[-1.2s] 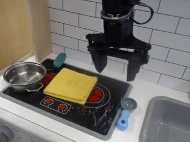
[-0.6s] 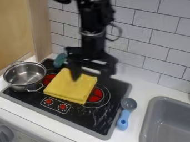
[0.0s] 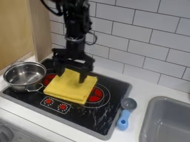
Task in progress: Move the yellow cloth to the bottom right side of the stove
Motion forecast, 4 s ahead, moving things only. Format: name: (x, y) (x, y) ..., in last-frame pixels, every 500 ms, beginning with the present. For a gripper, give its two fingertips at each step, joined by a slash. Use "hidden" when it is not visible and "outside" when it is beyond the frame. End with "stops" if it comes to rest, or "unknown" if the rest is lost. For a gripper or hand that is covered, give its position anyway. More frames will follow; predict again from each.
folded yellow cloth: (71, 86) (71, 86) (71, 90) (74, 99) (77, 112) (80, 125) (79, 126) (79, 125) (78, 124)
black robot gripper: (60, 76)/(81, 83) (60, 82)/(80, 87) (60, 87)/(81, 93) (63, 96)/(85, 102) (65, 106)/(89, 114) (65, 119)/(92, 129) (62, 120)/(89, 131) (64, 102)/(91, 112) (66, 83)/(93, 92)

